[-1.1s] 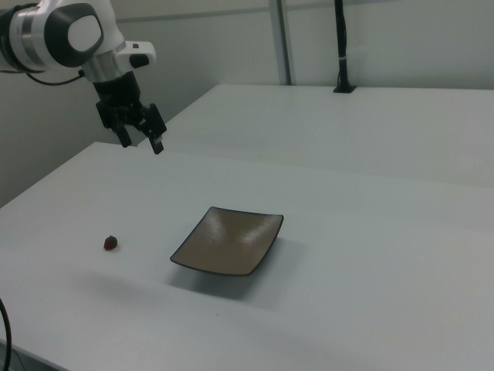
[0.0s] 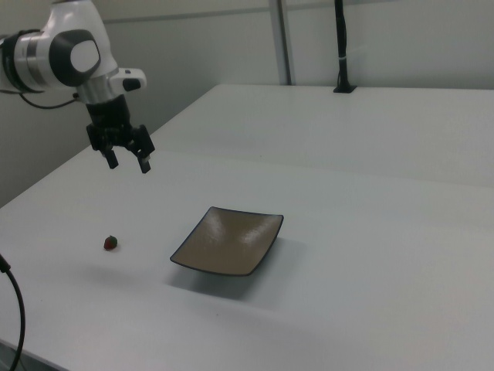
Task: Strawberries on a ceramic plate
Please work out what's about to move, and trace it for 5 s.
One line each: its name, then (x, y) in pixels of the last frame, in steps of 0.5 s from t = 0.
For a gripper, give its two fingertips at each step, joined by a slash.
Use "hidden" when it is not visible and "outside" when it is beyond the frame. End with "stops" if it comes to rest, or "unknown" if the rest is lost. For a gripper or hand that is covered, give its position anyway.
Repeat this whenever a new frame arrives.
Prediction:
small red strawberry: (110, 243) (110, 243) (110, 243) (110, 243) (110, 243) (110, 243) (110, 243) (110, 242) (116, 217) (123, 186) (137, 166)
gripper: (147, 171)/(117, 167) (136, 195)/(106, 193) (132, 210)/(103, 209) (132, 216)/(103, 216) (122, 233)/(92, 233) (125, 237)/(95, 239) (119, 245)/(100, 247) (116, 245)/(104, 246) (116, 222)/(105, 223) (121, 186)/(109, 185) (144, 167)/(132, 165)

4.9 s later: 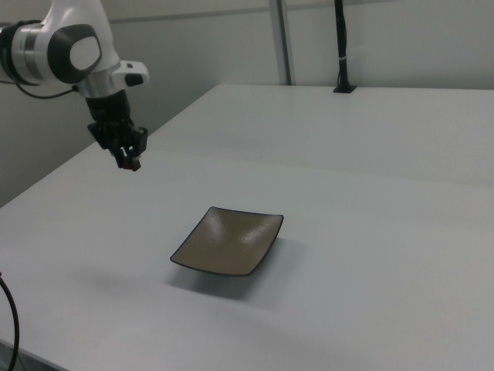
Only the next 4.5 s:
small red strawberry: (128, 163) (162, 176) (197, 189) (215, 212) (224, 232) (227, 243) (223, 244) stops
gripper: (136, 170)/(124, 167) (173, 171)/(160, 169) (208, 193)/(194, 191) (229, 219)/(216, 218) (231, 239)/(218, 238) (237, 242)/(213, 239) (232, 211)/(197, 207) (196, 175)/(160, 171) (177, 167)/(144, 159) (179, 160)/(147, 152)

